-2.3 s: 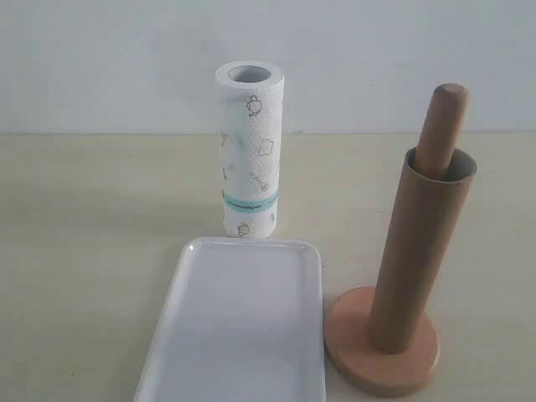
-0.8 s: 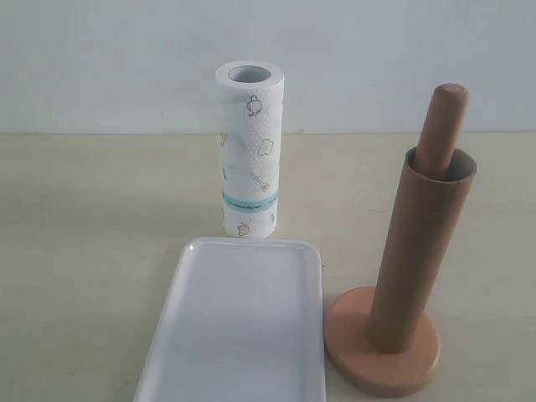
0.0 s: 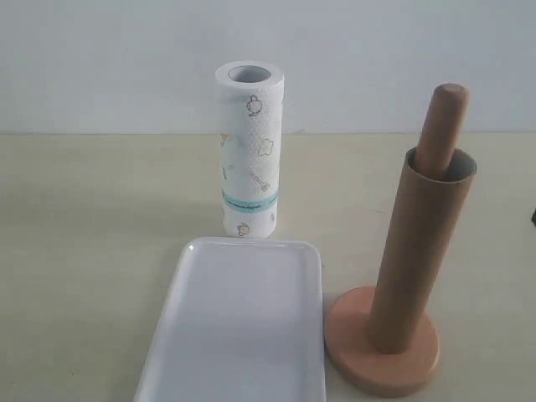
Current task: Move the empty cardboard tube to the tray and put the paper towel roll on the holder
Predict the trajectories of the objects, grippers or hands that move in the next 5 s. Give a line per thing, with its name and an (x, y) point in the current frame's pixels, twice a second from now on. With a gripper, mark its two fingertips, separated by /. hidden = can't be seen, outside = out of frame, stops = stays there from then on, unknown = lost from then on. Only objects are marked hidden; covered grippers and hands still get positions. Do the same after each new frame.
brown cardboard tube: (418, 253) (418, 253) (418, 253) (418, 253) (418, 253) (407, 252) (403, 251) (421, 188) (425, 112) (430, 35) (376, 68)
robot's right gripper: outside (483, 276)/(500, 264) (476, 273)/(523, 248) (440, 268)/(481, 248) (400, 255)/(443, 232) (396, 239)/(438, 218) (378, 248)/(414, 223) (400, 182)/(441, 157) outside outside outside

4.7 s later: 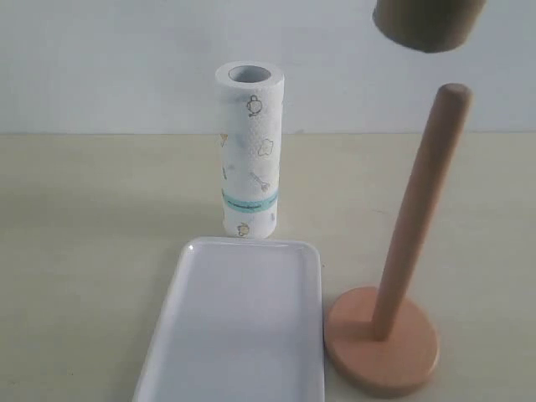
brown cardboard tube: (432, 4) (338, 111) (244, 217) (195, 287) (199, 309) (194, 318) (178, 320) (172, 321) (188, 321) (197, 321) (199, 321)
robot's right gripper: outside outside (104, 205)/(165, 189) (163, 228)/(214, 229) (174, 273)/(221, 278) (172, 271)/(232, 279) (157, 224)/(160, 224) outside outside outside outside

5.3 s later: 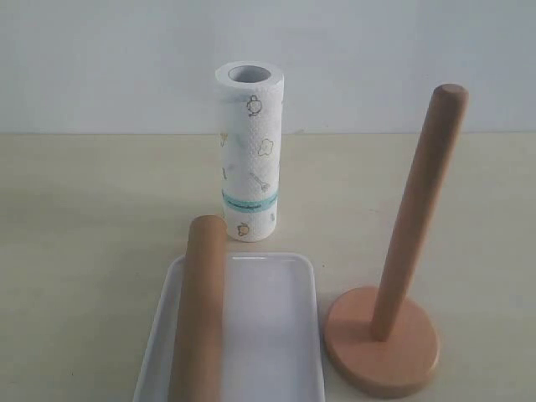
robot's left gripper: outside outside outside outside outside outside outside outside outside outside (67, 85)/(70, 87)

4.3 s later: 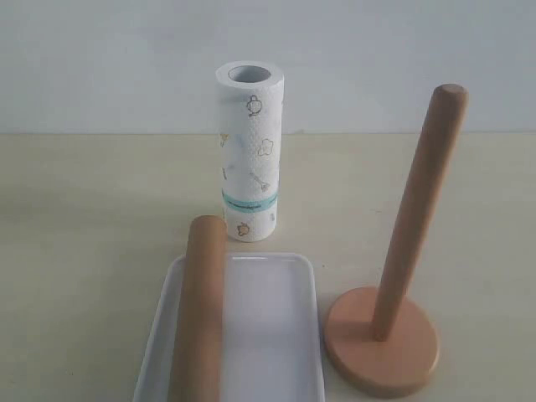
printed paper towel roll: (250, 151) (250, 151) (250, 151) (250, 151) (250, 151) (252, 150) (255, 148) (263, 113) (287, 26) (421, 2) (466, 13)
robot's left gripper: outside outside (108, 105)/(121, 112) (136, 117)/(177, 143) (200, 101)/(237, 133) (247, 102)/(282, 132) (265, 110)/(290, 129) (261, 109)/(286, 127) outside outside outside

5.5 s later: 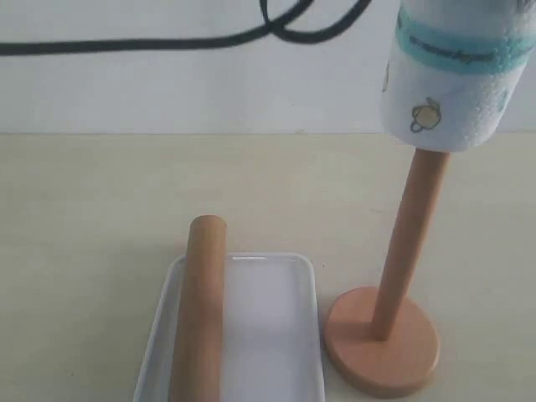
printed paper towel roll: (462, 29) (430, 109) (395, 178) (395, 250) (402, 251) (404, 251) (403, 259) stops
robot's left gripper: outside outside (387, 114)/(463, 142) (388, 188)/(450, 228) (381, 184)/(459, 231) (386, 142)/(473, 188) (365, 141)/(452, 236) (259, 122)/(320, 170) (202, 122)/(207, 125) (139, 98)/(144, 102) (30, 48)/(36, 52)

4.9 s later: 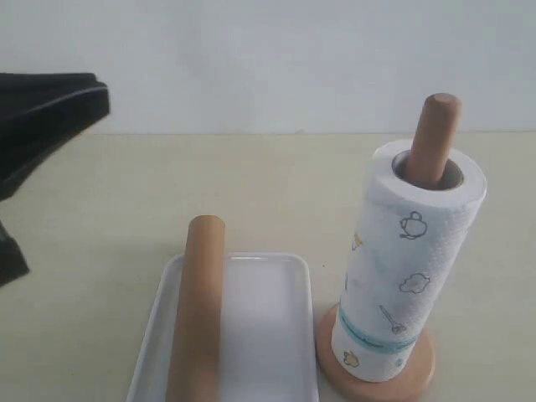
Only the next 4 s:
robot's left gripper: (90, 66)/(96, 71) outside outside outside outside stops

